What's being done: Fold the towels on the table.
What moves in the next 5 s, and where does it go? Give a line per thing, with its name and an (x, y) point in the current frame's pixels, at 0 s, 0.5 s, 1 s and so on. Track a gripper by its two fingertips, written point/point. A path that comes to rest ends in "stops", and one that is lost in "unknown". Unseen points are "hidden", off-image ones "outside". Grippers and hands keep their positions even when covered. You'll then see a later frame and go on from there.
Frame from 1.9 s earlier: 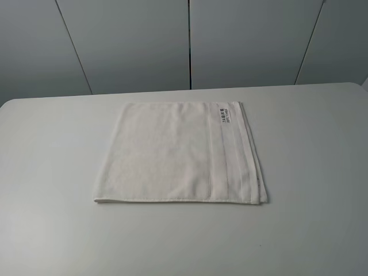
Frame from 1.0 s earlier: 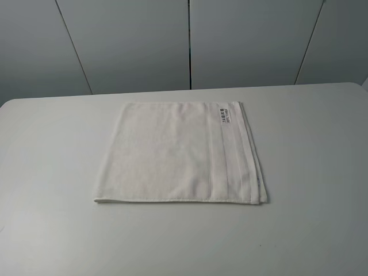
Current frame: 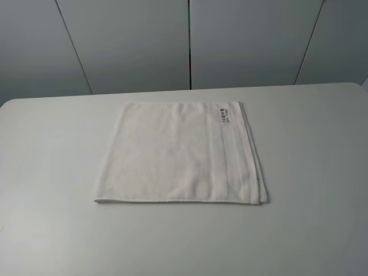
left gripper: outside outside outside outside (83, 197)/(87, 159) (95, 217)/(101, 179) (97, 221)/(103, 183) stops
right gripper: outside outside outside outside (294, 165)/(298, 121) (283, 179)/(284, 136) (279, 191)/(274, 147) (270, 210)/(259, 167) (264, 220)/(248, 177) (259, 214)/(246, 177) (251, 197)/(248, 184)

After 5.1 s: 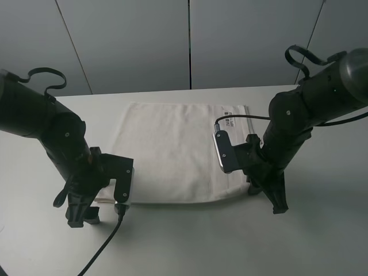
white towel: (182, 154) (182, 155) (182, 157) (183, 160) (186, 161) (190, 155) (193, 153) (195, 145) (195, 135) (199, 128) (200, 132)
left gripper: (98, 221)/(104, 183) (102, 214)/(106, 187) (108, 197)/(108, 192) (100, 194)/(101, 189) (96, 184)/(96, 179) (102, 159)/(101, 154) (111, 148)/(109, 143) (113, 130)/(111, 126) (113, 110)/(111, 106) (122, 107)/(121, 102) (126, 111)/(125, 106)
right gripper: (250, 193)/(248, 186) (249, 194)/(248, 187) (244, 197)/(244, 191) (248, 206)/(248, 199) (256, 204)/(257, 197) (253, 186)/(256, 179) (246, 163)/(249, 159) (247, 140)/(250, 136) (250, 117)/(253, 112) (253, 108)/(256, 104) (249, 112)/(253, 108)

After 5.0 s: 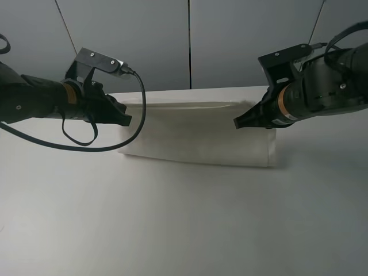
left gripper: (127, 111)/(125, 106) (124, 109)/(123, 104) (131, 106)/(120, 99) (130, 111)/(122, 101) (124, 104)/(105, 100) (125, 114)/(96, 110) (130, 127)/(102, 123) (132, 133)/(105, 128) (131, 134)/(104, 129) (127, 137)/(100, 131) (126, 137)/(100, 131)
right gripper: (249, 113)/(252, 108) (243, 114)/(247, 110) (244, 127)/(241, 107) (238, 130)/(235, 109) (236, 121)/(276, 117) (240, 117)/(284, 112) (248, 125)/(293, 121) (247, 125)/(292, 122) (246, 131)/(290, 126) (235, 140)/(275, 136) (233, 141)/(271, 138)

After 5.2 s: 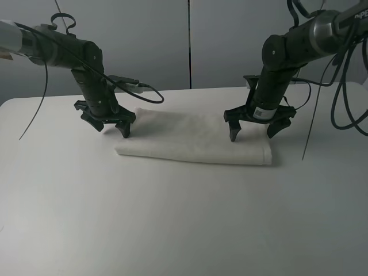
white towel: (197, 137) (197, 137) (195, 137) (194, 137) (192, 136) (181, 133) (170, 129) (161, 127) stops
left gripper: (126, 137)/(100, 131) (125, 138)/(100, 131) (126, 138)/(100, 131) (127, 138)/(101, 132) (126, 138)/(100, 131) (125, 137)/(100, 131) (126, 138)/(101, 131) (127, 138)/(102, 132) (132, 139)/(109, 135) (140, 134)/(117, 131) (136, 116)/(112, 112)
right gripper: (232, 141)/(270, 138) (232, 142)/(268, 139) (236, 141)/(252, 135) (238, 141)/(248, 134) (232, 132)/(243, 125) (207, 117)/(220, 112) (183, 107)/(197, 103) (164, 100)/(178, 98) (153, 104)/(167, 102) (150, 103)/(163, 101) (151, 104)/(163, 102)

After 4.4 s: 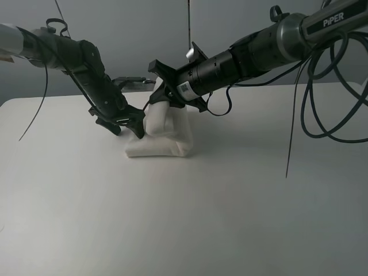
left gripper: (140, 138)/(118, 135) (137, 120)/(113, 116) (126, 86)/(100, 81) (115, 62)/(87, 56) (92, 44)/(58, 35) (52, 22)/(8, 7) outside outside outside outside outside
right gripper: (150, 103)/(163, 101) (150, 104)/(163, 102) (149, 101)/(162, 99) (137, 91)/(160, 101) (150, 73)/(187, 81) (192, 46)/(237, 35) (267, 98)/(292, 83) (343, 155)/(347, 137) outside outside outside

